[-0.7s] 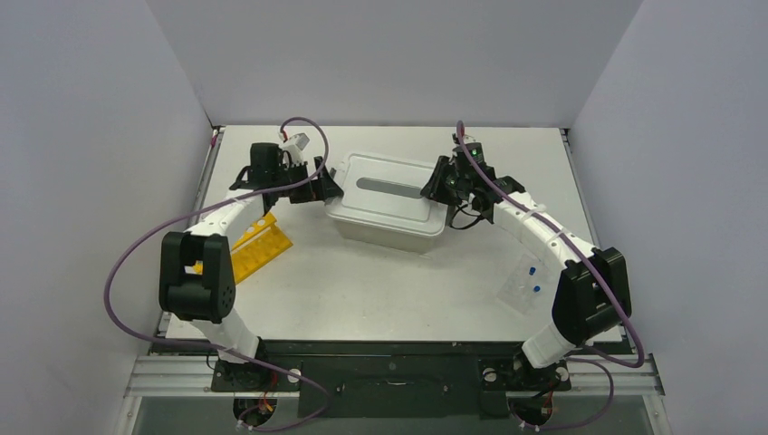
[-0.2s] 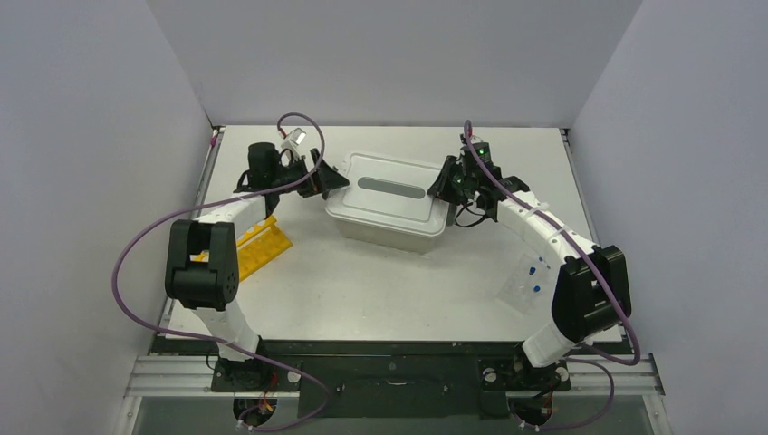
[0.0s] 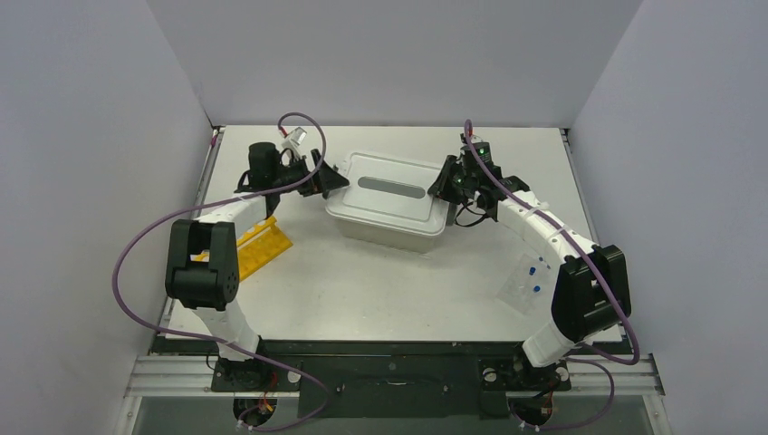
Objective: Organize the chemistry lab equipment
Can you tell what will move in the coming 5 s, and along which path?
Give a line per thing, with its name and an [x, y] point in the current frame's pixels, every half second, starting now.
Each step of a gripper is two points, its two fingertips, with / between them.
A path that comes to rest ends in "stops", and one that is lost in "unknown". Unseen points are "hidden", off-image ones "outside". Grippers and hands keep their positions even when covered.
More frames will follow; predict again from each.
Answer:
thin metal wire tool: hidden hidden hidden hidden [398, 276] [388, 285] [378, 292] stops
robot's left gripper: [335, 186]/[349, 182] [338, 179]/[352, 181] [339, 177]/[348, 180] [340, 181]/[349, 183] [331, 188]/[356, 197] [286, 173]/[318, 179] [280, 188]/[312, 200] [285, 200]/[316, 211] [291, 202]/[322, 215] [287, 204]/[318, 217] [285, 207]/[316, 222]
robot's right gripper: [426, 197]/[429, 198] [427, 197]/[430, 198] [427, 197]/[430, 198] [422, 195]/[434, 199] [463, 187]/[489, 200] [478, 209]/[500, 228] [460, 212]/[479, 231] [450, 217]/[465, 236] [437, 210]/[447, 227] [440, 213]/[450, 223] [438, 219]/[449, 227]

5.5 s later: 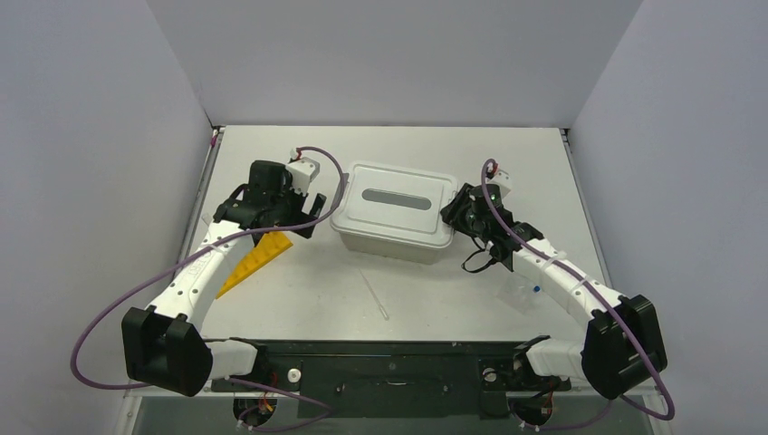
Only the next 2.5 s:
yellow test tube rack: [245, 255] [245, 255] [245, 255] [240, 253] [232, 255] [226, 257]
robot's left gripper: [284, 210]/[315, 225] [284, 211]/[314, 226] [285, 214]/[316, 228] [286, 214]/[317, 224] [276, 214]/[307, 218] [263, 211]/[295, 213]
robot's right gripper: [442, 217]/[451, 222] [445, 216]/[454, 221] [450, 208]/[460, 212] [476, 189]/[503, 202] [525, 210]/[552, 228] [527, 215]/[555, 231]

